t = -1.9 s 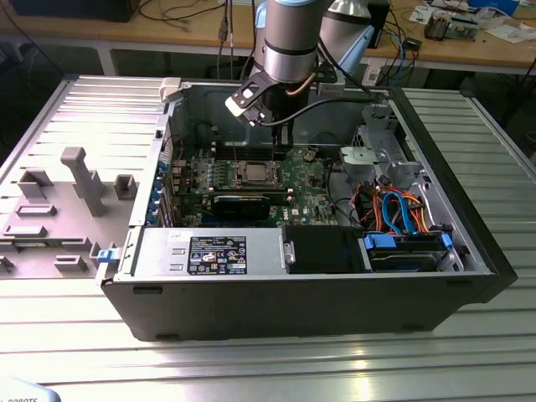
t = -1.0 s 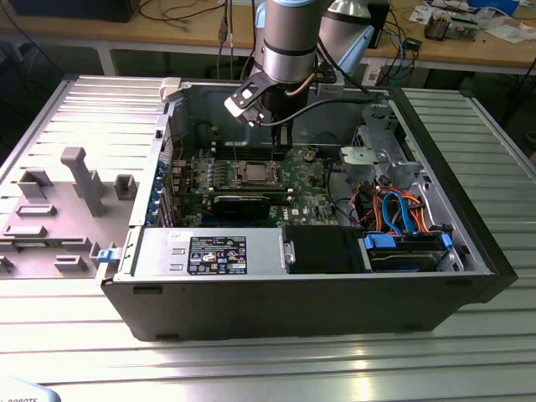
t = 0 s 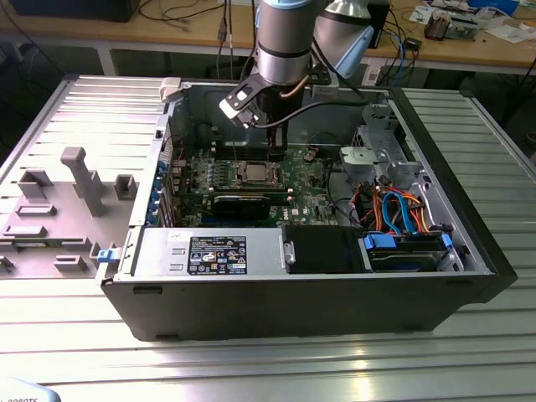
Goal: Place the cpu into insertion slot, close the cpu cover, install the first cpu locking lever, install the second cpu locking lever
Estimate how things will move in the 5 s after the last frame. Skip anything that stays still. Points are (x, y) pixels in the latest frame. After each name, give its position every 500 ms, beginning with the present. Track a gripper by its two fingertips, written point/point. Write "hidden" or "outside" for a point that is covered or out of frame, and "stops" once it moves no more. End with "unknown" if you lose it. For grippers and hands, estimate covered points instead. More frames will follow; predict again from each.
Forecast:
metal cpu locking lever: (271, 167) (267, 168) (264, 168) (262, 169) (260, 171) (258, 173) (257, 175) stops
gripper: (273, 160)/(273, 160) (269, 162)/(269, 162) (263, 165)/(263, 164) (259, 166)/(259, 166) (255, 168)/(255, 168) (251, 169)/(251, 169) (248, 170)/(248, 170) stops

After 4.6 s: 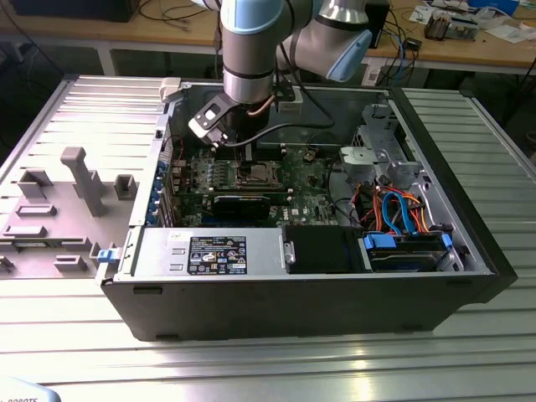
gripper: (245, 172)/(245, 171) (246, 170)/(246, 170) (255, 171)/(255, 171) (258, 171)/(258, 171) stops

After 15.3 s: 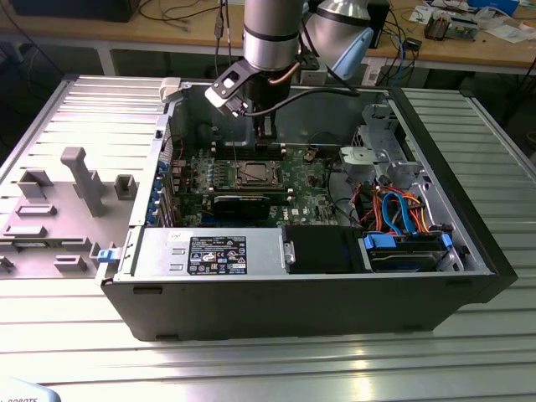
gripper: (260, 151)/(260, 151) (260, 151)/(260, 151) (260, 151)/(260, 151) (260, 149)/(260, 149) (260, 148)/(260, 148) (260, 148)/(260, 148) (260, 148)/(260, 148) (260, 147)/(260, 147) (261, 145)/(261, 144) stops

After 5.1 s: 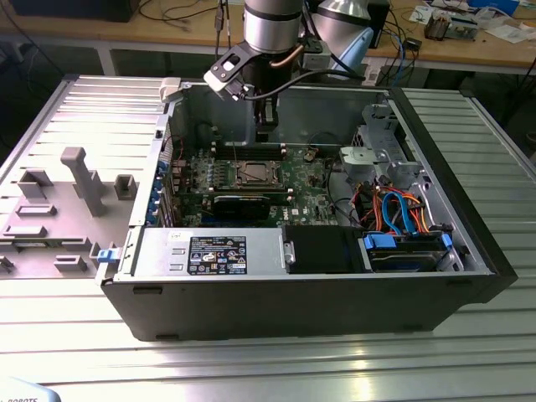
gripper: (261, 141)/(261, 140) (261, 141)/(261, 140) (260, 142)/(260, 141) (260, 143)/(260, 142) (256, 143)/(256, 143) (251, 143)/(251, 143) stops

